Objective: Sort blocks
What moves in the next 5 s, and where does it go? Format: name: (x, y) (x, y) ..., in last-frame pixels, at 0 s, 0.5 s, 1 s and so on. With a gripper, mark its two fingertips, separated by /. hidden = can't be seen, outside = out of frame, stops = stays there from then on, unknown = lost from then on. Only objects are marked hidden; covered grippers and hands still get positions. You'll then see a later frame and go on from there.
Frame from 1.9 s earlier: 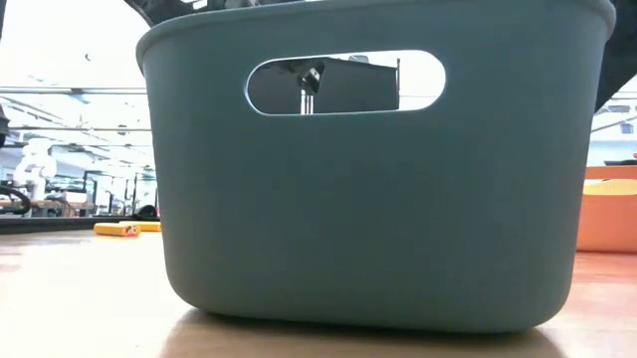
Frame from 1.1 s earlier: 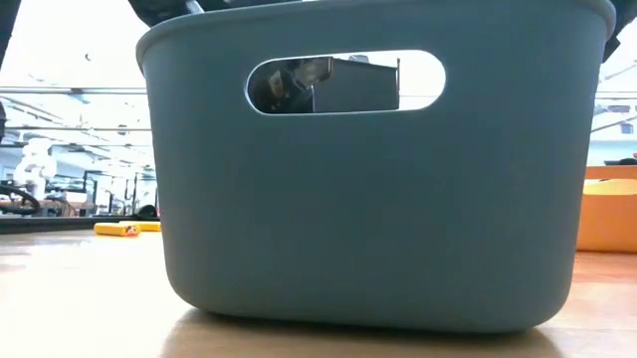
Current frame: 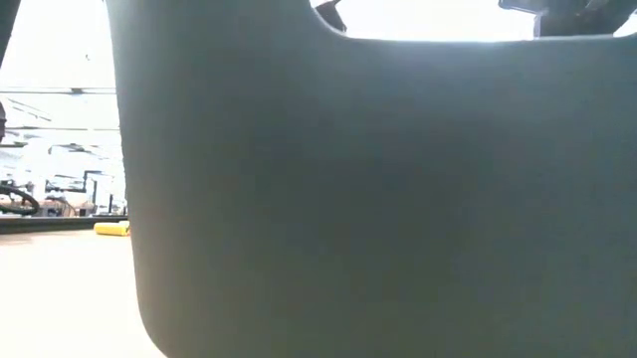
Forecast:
gray-green plastic bin: (438, 154) (438, 154) (450, 151) (463, 148) (470, 145) (470, 145) (470, 145) (479, 143) (489, 141) stops

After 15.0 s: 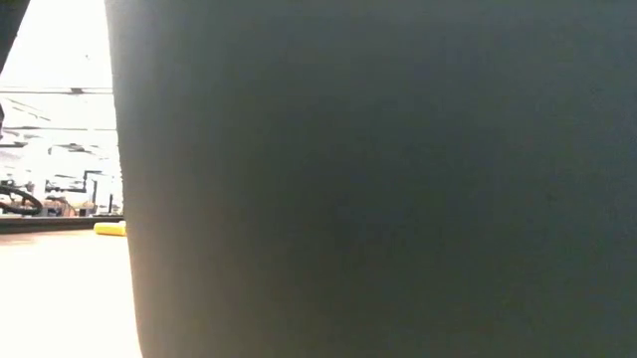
left gripper: outside outside outside outside outside outside outside outside (102, 201)/(134, 200) (97, 229)/(123, 225) (101, 230)/(124, 225)

